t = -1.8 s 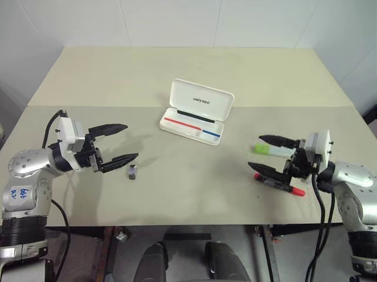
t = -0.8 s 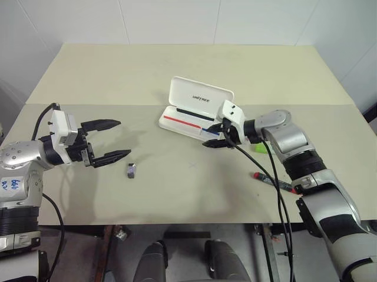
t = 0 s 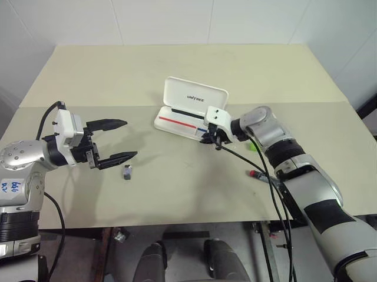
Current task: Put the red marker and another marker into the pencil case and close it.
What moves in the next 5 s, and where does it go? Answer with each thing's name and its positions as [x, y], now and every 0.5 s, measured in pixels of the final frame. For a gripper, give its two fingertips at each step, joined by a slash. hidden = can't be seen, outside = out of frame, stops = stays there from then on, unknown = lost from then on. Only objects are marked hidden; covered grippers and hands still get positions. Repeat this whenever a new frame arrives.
white pencil case: [191, 110] [192, 124] [193, 141] [194, 141] [193, 140] [196, 140] [199, 140] [197, 139] [194, 138] stops
red and black marker: [275, 181] [275, 181] [276, 181] [275, 181] [274, 181] [278, 183] [281, 184] [278, 178] [272, 168] [222, 150] [198, 150]
left gripper: [127, 123]/[138, 152] [131, 125]/[141, 155] [136, 127]/[145, 157] [138, 128]/[148, 158] [140, 128]/[150, 157] [145, 130]/[153, 160] [165, 142]/[167, 173] [170, 146]/[170, 177] [161, 142]/[162, 173] [142, 140]/[147, 169] [138, 140]/[145, 169]
right gripper: [202, 136]/[200, 142] [209, 151]/[208, 156] [217, 170]/[217, 175] [218, 170]/[219, 173] [215, 158]/[217, 170] [227, 144]/[230, 170] [267, 161]/[263, 186] [280, 170]/[274, 187] [274, 165]/[271, 173] [226, 147]/[224, 155] [202, 145]/[201, 153]

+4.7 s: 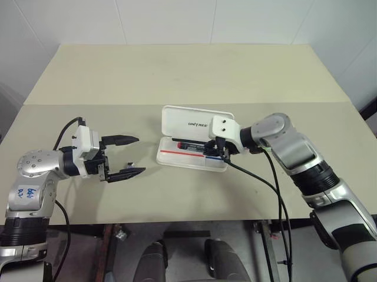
white pencil case: [194, 138] [191, 139] [191, 140] [192, 142] [191, 142] [189, 141] [187, 140] [186, 140] stops
red and black marker: [200, 149] [197, 150] [196, 150] [196, 148] [195, 148] [193, 148] [191, 148] [190, 147] stops
green-capped translucent marker: [273, 147] [270, 146] [270, 146] [272, 147] [270, 146] [266, 144] [261, 144] [267, 144] [225, 154] [184, 154] [169, 158]
small gray-purple eraser: [130, 170] [127, 170] [127, 170] [129, 170] [127, 171] [125, 172] [123, 172] stops
left gripper: [139, 139]/[145, 169] [137, 140]/[144, 170] [139, 137]/[146, 167] [147, 134]/[153, 165] [171, 134]/[172, 166] [186, 134]/[185, 167] [183, 135]/[184, 168] [168, 140]/[169, 173] [150, 140]/[151, 172] [123, 140]/[129, 169] [116, 141]/[124, 169]
right gripper: [204, 146]/[203, 153] [200, 145]/[199, 153] [193, 134]/[191, 152] [204, 134]/[203, 159] [256, 132]/[254, 155] [275, 136]/[272, 155] [270, 139]/[267, 152] [277, 142]/[275, 153] [236, 154]/[234, 165] [197, 152]/[194, 163] [181, 154]/[179, 165]

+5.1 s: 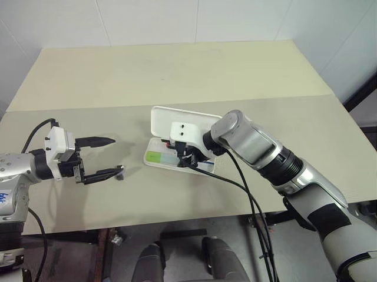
small gray-purple eraser: [120, 173] [117, 173] [117, 173] [117, 173] [117, 173] [117, 173] [117, 173] [118, 173] [115, 161] [145, 152] [186, 146]
left gripper: [115, 141]/[124, 169] [117, 140]/[126, 168] [117, 141]/[126, 168] [117, 144]/[126, 172] [113, 160]/[128, 180] [110, 162]/[134, 172] [106, 167]/[134, 175] [113, 171]/[123, 173] [112, 161]/[120, 163] [142, 151]/[148, 155] [184, 145]/[186, 151]
right gripper: [178, 155]/[177, 166] [176, 153]/[176, 166] [169, 148]/[172, 168] [157, 145]/[164, 175] [193, 107]/[197, 142] [197, 115]/[201, 149] [201, 118]/[204, 150] [201, 117]/[204, 150] [203, 118]/[206, 151] [225, 126]/[225, 157] [250, 134]/[245, 161]

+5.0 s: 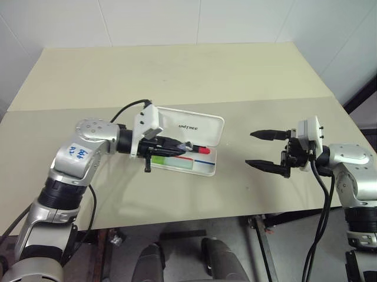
white pencil case: [185, 141] [185, 141] [186, 141] [186, 141] [186, 142] [187, 142] [185, 142] [190, 142] [190, 142] [192, 145] [187, 156]
small gray-purple eraser: [186, 146] [203, 160] [208, 162] [208, 164] [206, 168] [206, 168] [204, 168] [208, 168] stops
left gripper: [184, 145]/[186, 151] [203, 157]/[203, 163] [208, 158]/[208, 165] [213, 153]/[212, 165] [224, 137]/[221, 164] [173, 125]/[167, 156] [144, 125]/[144, 127] [145, 103]/[145, 105] [159, 114]/[159, 116] [165, 117]/[165, 120] [170, 143]/[170, 146]
right gripper: [250, 134]/[245, 161] [258, 139]/[248, 165] [260, 139]/[248, 165] [261, 138]/[249, 164] [261, 134]/[249, 160] [256, 122]/[244, 149] [246, 113]/[237, 145] [236, 118]/[231, 151] [236, 120]/[230, 151] stops

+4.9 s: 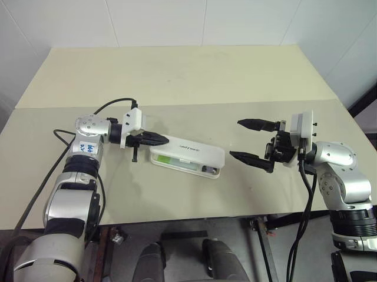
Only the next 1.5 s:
left gripper: [168, 140]/[168, 142] [176, 156]/[176, 159] [176, 149]/[176, 151] [144, 130]/[150, 145]

